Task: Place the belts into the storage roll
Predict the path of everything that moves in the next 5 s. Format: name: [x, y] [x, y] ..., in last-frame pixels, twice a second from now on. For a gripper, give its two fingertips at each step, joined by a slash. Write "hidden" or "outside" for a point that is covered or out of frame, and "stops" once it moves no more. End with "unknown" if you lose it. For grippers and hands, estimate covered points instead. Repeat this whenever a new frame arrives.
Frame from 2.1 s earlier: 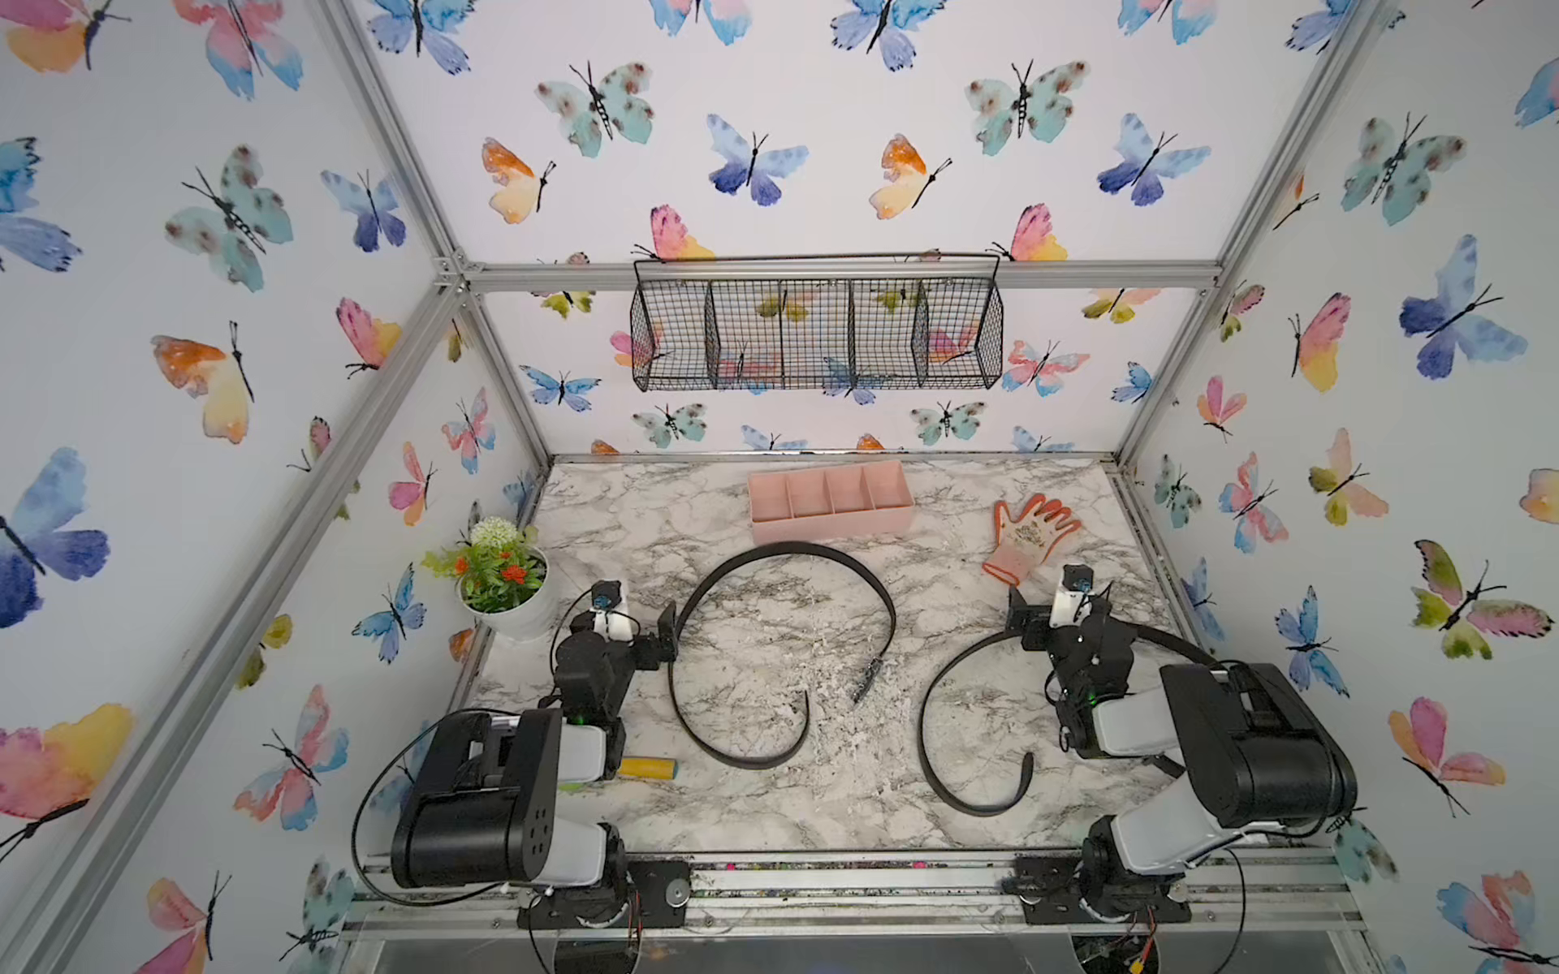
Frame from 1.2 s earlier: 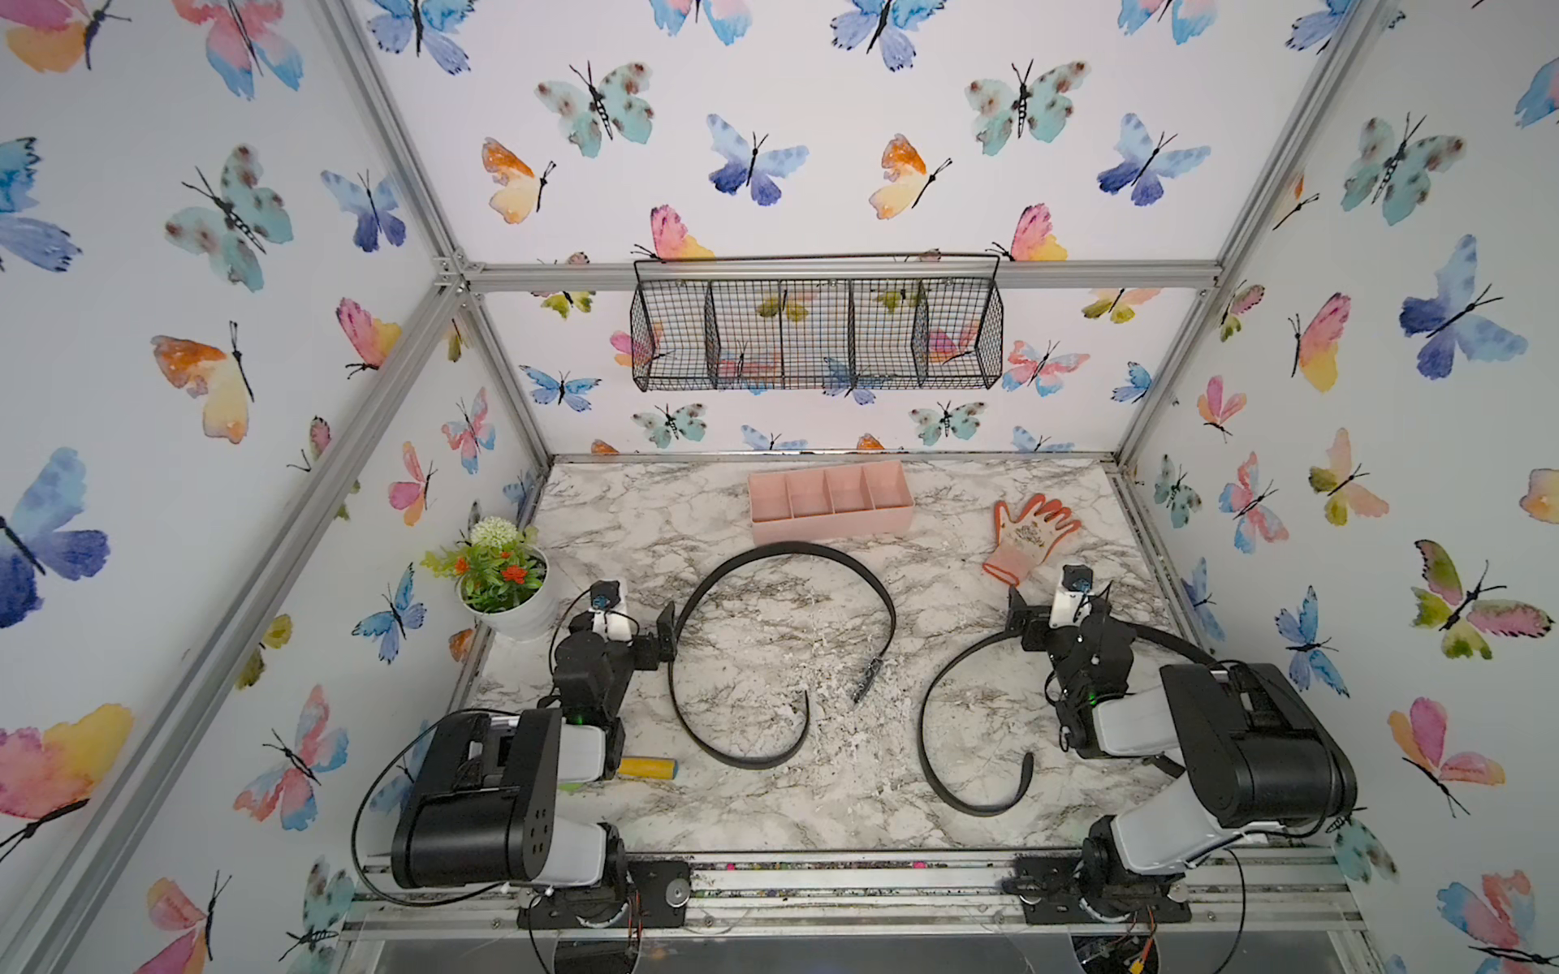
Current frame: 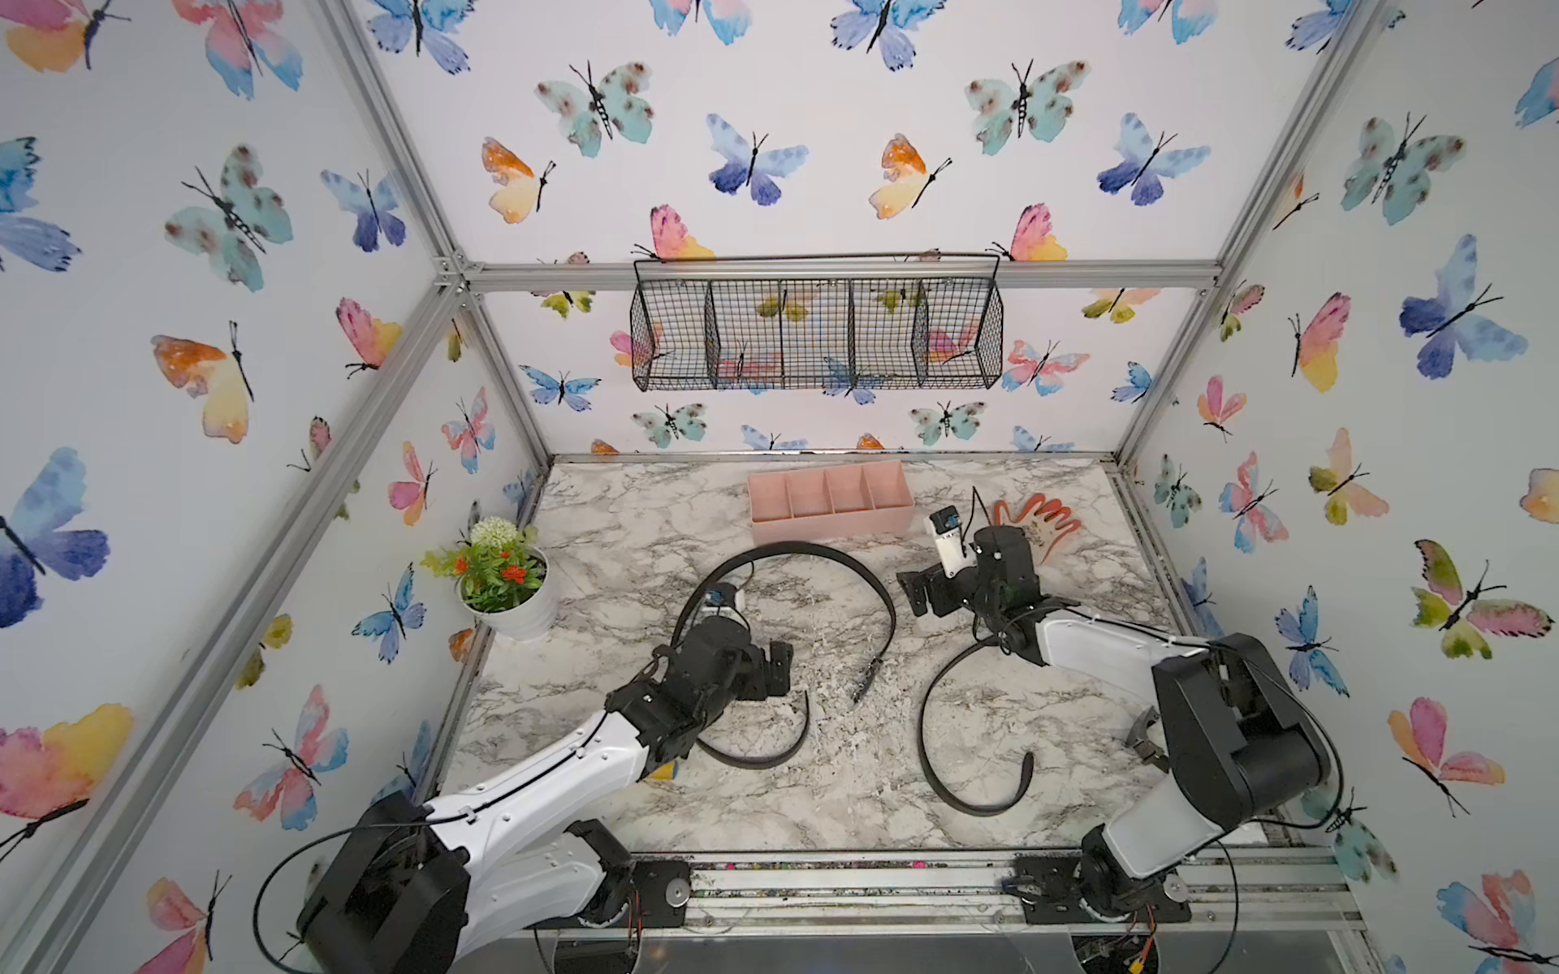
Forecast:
black belt with silver buckle: [779, 653] [779, 653] [779, 653] [779, 665] [781, 673] [783, 681] [785, 684] [787, 684] [789, 684] [808, 692] [803, 706]
robot's left gripper: [732, 655]/[792, 658] [761, 723]/[813, 740] [778, 725]/[793, 730] [789, 658]/[803, 656] [744, 667]/[802, 673] [744, 738]/[784, 748] [753, 724]/[813, 739] [768, 771]/[799, 787] [780, 728]/[784, 729] [830, 655]/[831, 655] [825, 674]/[843, 669]
robot's right gripper: [892, 573]/[939, 550] [847, 577]/[882, 555] [870, 579]/[874, 577] [871, 653]/[875, 653] [855, 646]/[889, 641] [833, 608]/[872, 595] [832, 617]/[870, 602] [831, 624]/[869, 608] [853, 610]/[860, 608] [865, 670]/[870, 671] [851, 665]/[876, 667]

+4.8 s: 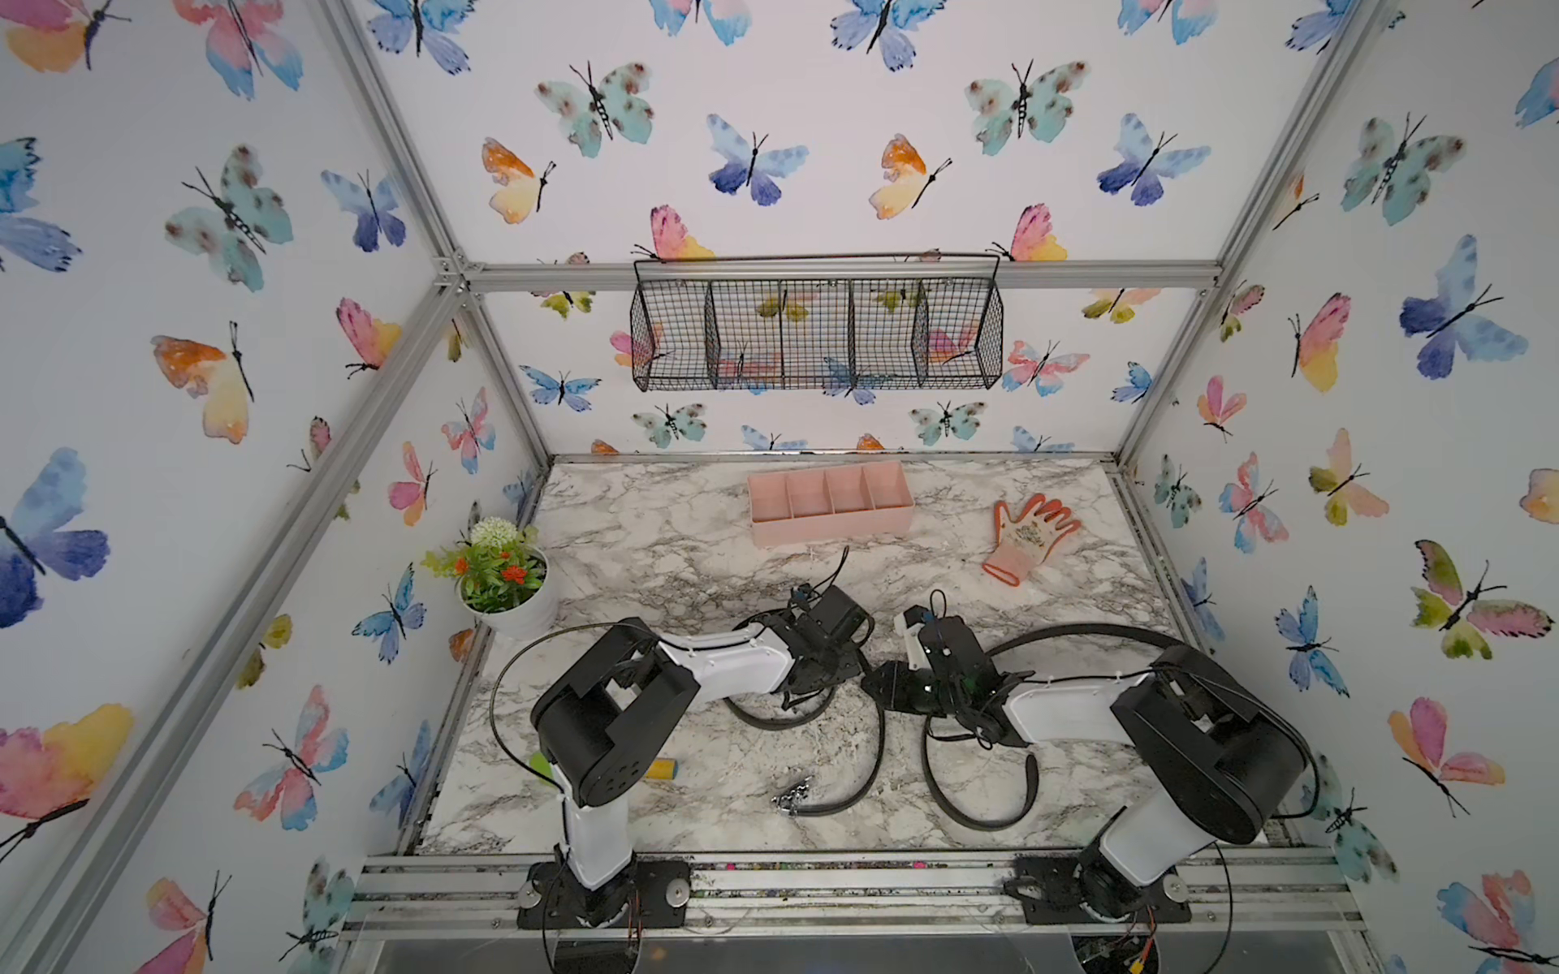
robot's left gripper: [837, 668]/[838, 667] [790, 644]/[851, 641] [754, 610]/[778, 670] [816, 617]/[804, 677] [833, 655]/[811, 705] [841, 651]/[820, 696] [838, 654]/[825, 683] [823, 672]/[822, 675] [819, 669]/[819, 669] [812, 667]/[812, 668] [794, 658]/[795, 659]
robot's right gripper: [855, 680]/[869, 682] [850, 654]/[887, 649] [890, 624]/[939, 621] [925, 627]/[970, 630] [924, 630]/[965, 634] [921, 642]/[961, 646] [921, 643]/[960, 647] [921, 643]/[960, 646] [908, 650]/[942, 647] [864, 687]/[891, 678] [869, 665]/[870, 665]

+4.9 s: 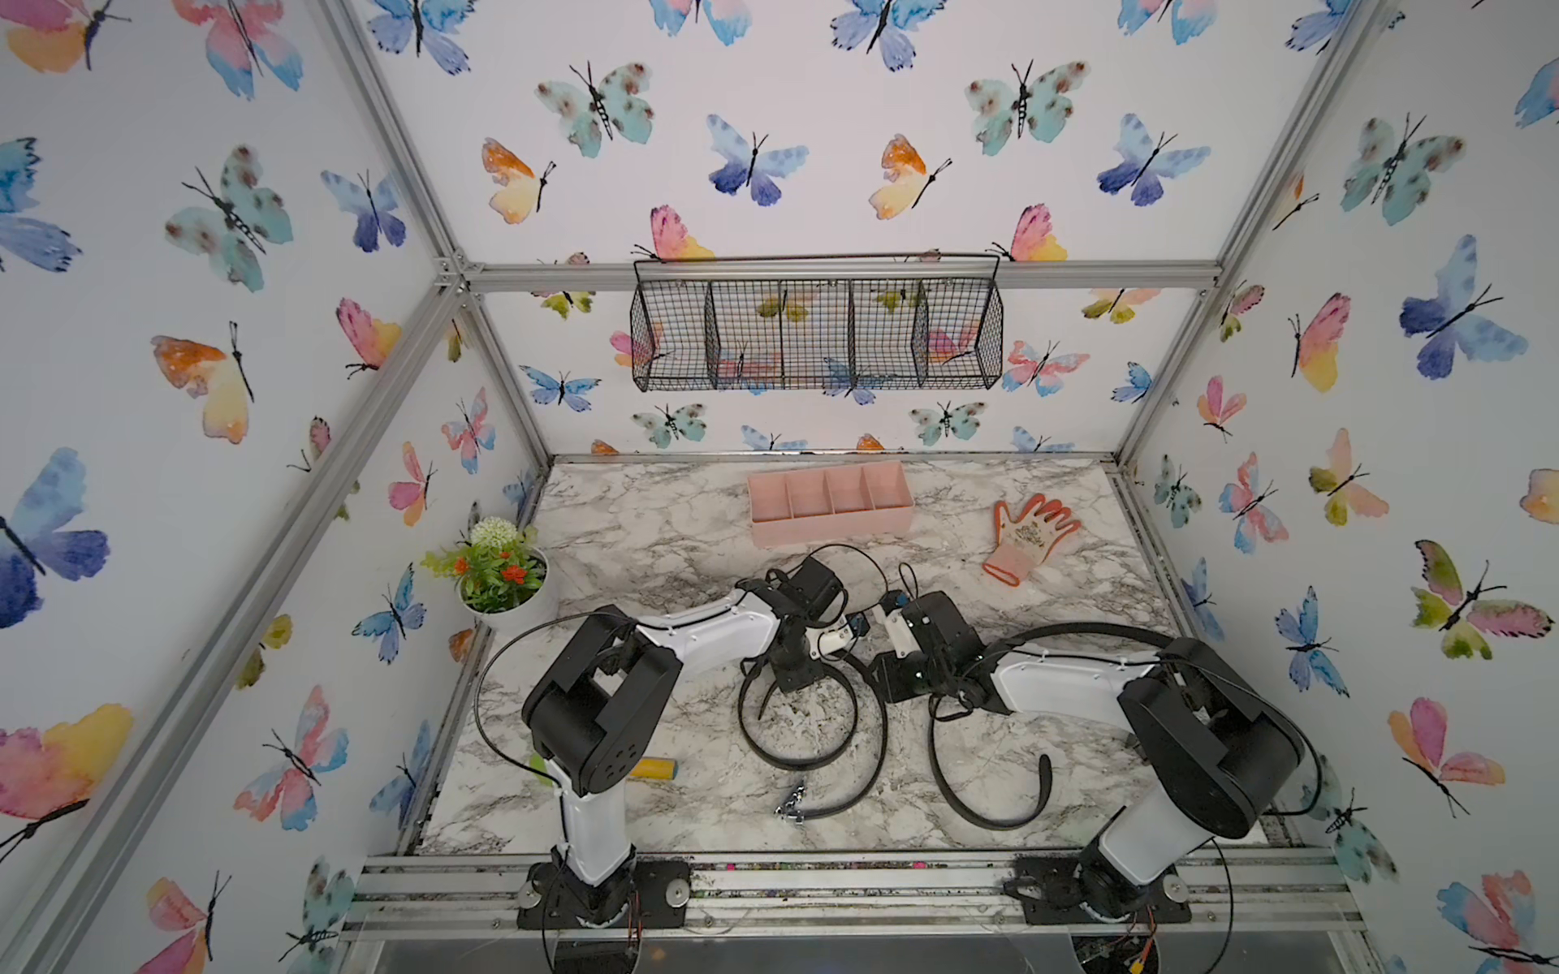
black belt with silver buckle: [814, 728] [829, 709] [845, 689] [826, 690] [811, 690] [813, 687] [814, 687] stops
robot's left gripper: [799, 667]/[800, 667] [805, 623]/[806, 623] [811, 617]/[811, 617] [810, 617]/[810, 617] [810, 624]/[811, 624] [814, 632]/[815, 632] [815, 632]/[816, 633] [805, 636]/[823, 641] [741, 619]/[796, 617] [794, 726]/[852, 735] [792, 747]/[848, 775]
robot's right gripper: [862, 671]/[870, 669] [883, 644]/[885, 644] [888, 677]/[888, 678] [834, 686]/[846, 693] [829, 671]/[854, 660] [806, 667]/[822, 653] [805, 670]/[814, 662] [812, 660]/[813, 660] [822, 659]/[823, 658] [837, 646]/[838, 645] [840, 653]/[841, 652]

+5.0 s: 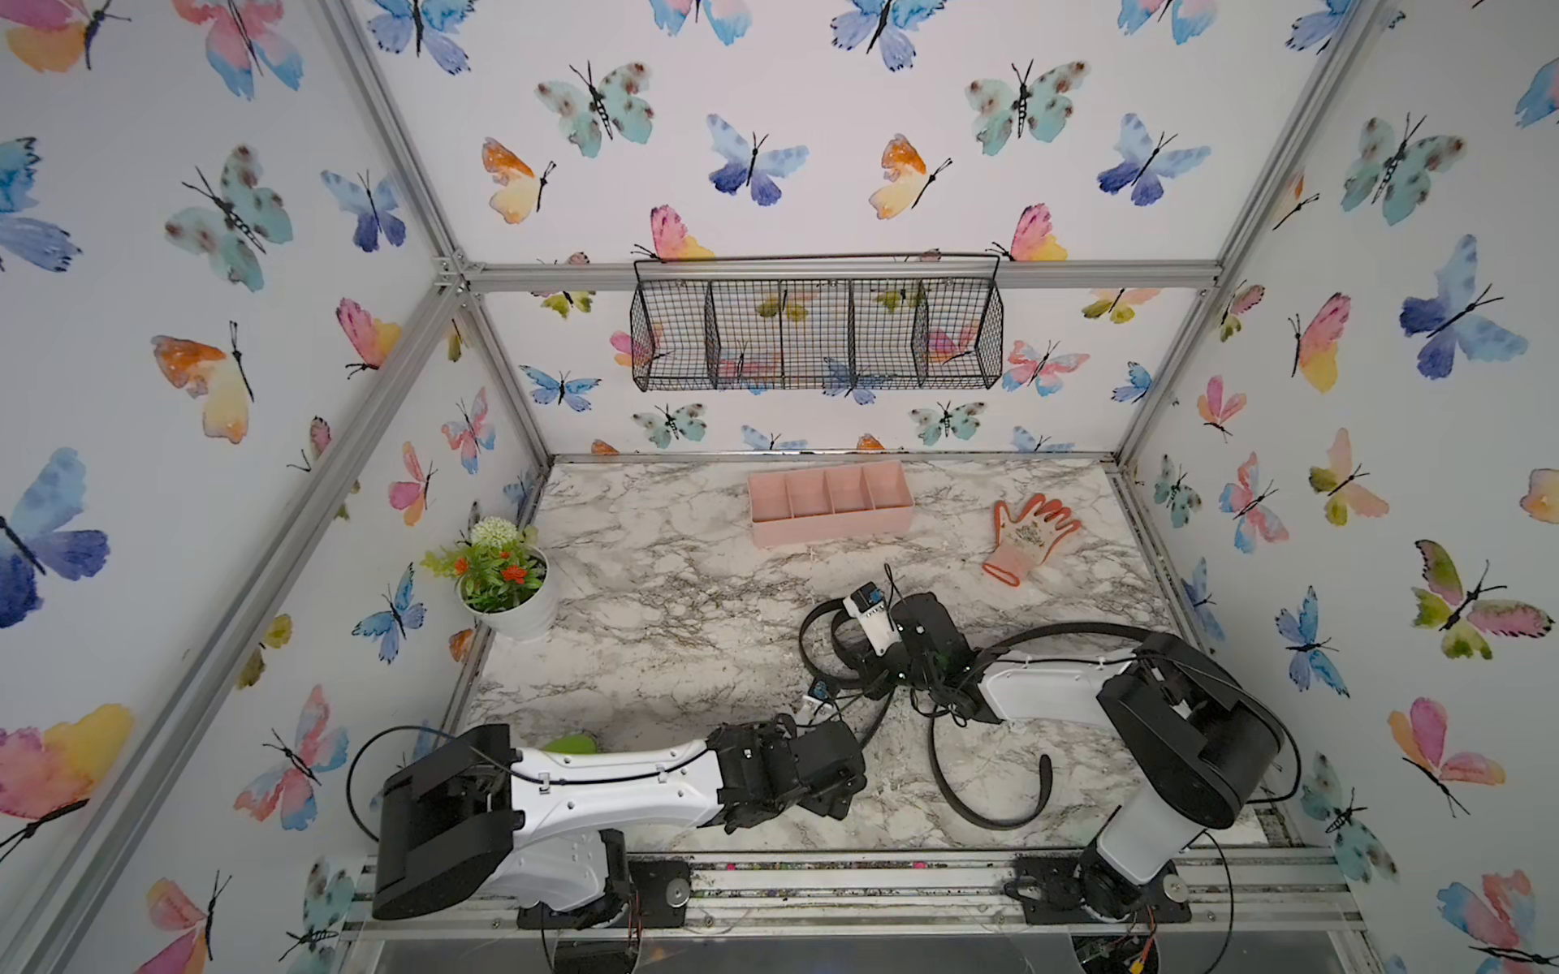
black belt with silver buckle: [826, 687] [826, 689] [809, 665] [790, 666] [777, 665] [787, 674] [788, 684] [787, 689] [780, 681] stops
robot's left gripper: [792, 747]/[848, 775] [801, 749]/[820, 763] [744, 697]/[757, 701] [726, 636]/[737, 637] [743, 610]/[754, 613] [714, 619]/[770, 626] [693, 649]/[751, 637] [705, 727]/[754, 690] [745, 732]/[751, 727] [725, 669]/[726, 669] [756, 638]/[756, 638]
robot's right gripper: [840, 653]/[841, 652] [840, 657]/[841, 656] [840, 663]/[841, 662] [809, 697]/[809, 696] [804, 710]/[805, 709] [805, 710]/[806, 709] [806, 707]/[806, 706] [805, 704]/[806, 703] [809, 707]/[810, 706] [794, 729]/[795, 728] [758, 750]/[758, 749]

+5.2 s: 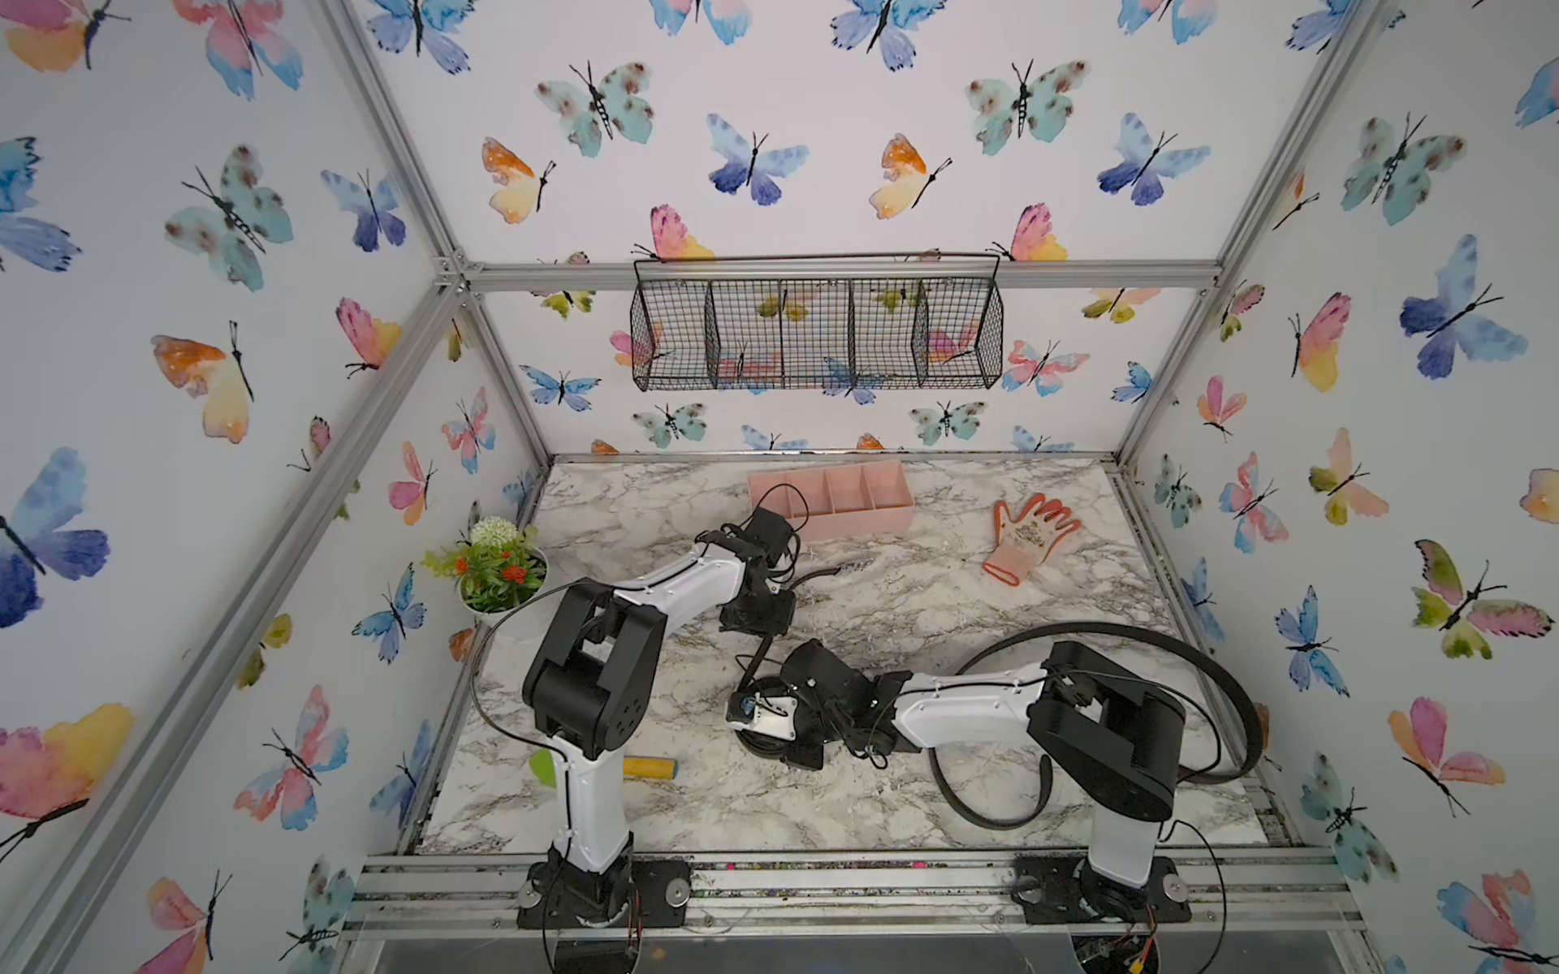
black belt with silver buckle: [787, 667] [811, 662] [828, 667] [828, 677] stops
robot's left gripper: [776, 630]/[777, 630] [836, 612]/[836, 612] [875, 634]/[876, 634] [833, 624]/[851, 633] [717, 581]/[775, 583] [697, 707]/[746, 682] [732, 722]/[763, 709] [743, 725]/[764, 716] [756, 716]/[767, 713] [760, 715]/[765, 714] [750, 706]/[755, 706]
robot's right gripper: [748, 739]/[749, 737] [747, 733]/[747, 732] [762, 741]/[762, 740] [762, 741]/[762, 740] [759, 740]/[759, 739] [759, 741]/[759, 740] [759, 743]/[760, 742] [759, 744]/[759, 743] [761, 746]/[761, 744] [770, 733]/[777, 711] [806, 624]/[833, 594]

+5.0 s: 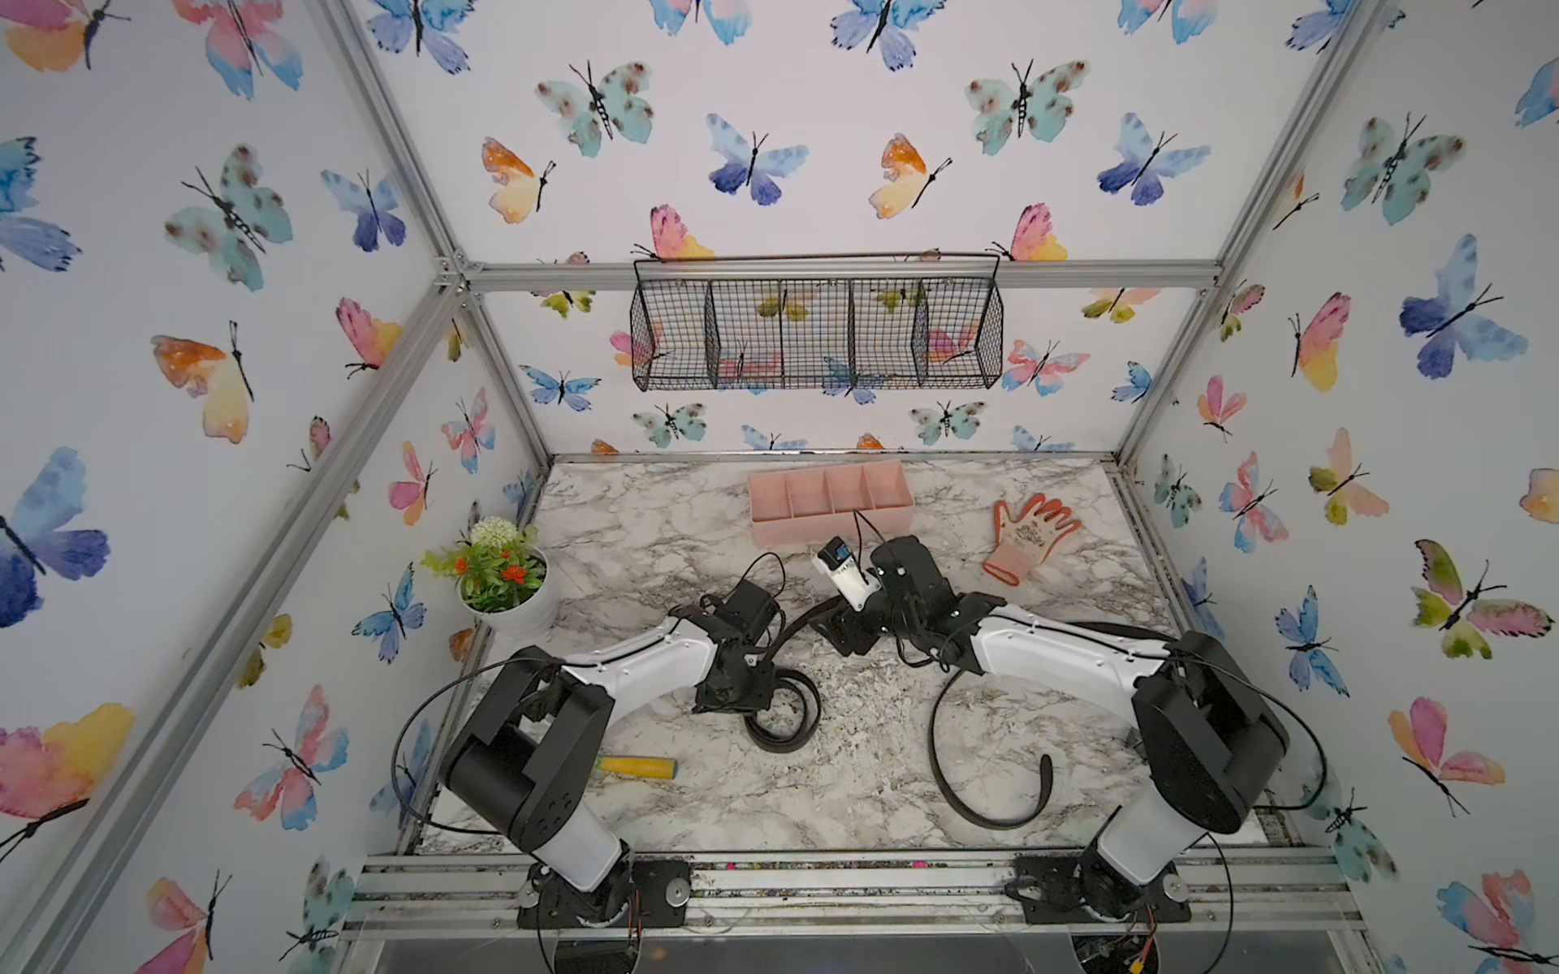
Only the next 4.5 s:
robot's left gripper: [748, 705]/[753, 705] [736, 701]/[742, 702] [743, 690]/[748, 691] [750, 680]/[755, 682] [749, 680]/[755, 682] [749, 681]/[757, 683] [755, 676]/[763, 679] [756, 676]/[765, 678] [760, 672]/[764, 673] [766, 649]/[770, 649]
robot's right gripper: [808, 618]/[836, 589] [828, 608]/[856, 578] [839, 602]/[840, 601] [866, 634]/[867, 633] [872, 635]/[873, 634] [881, 634]/[882, 634] [893, 631]/[894, 631] [911, 623]/[912, 623] [917, 634]/[918, 634] [835, 740]/[842, 738]

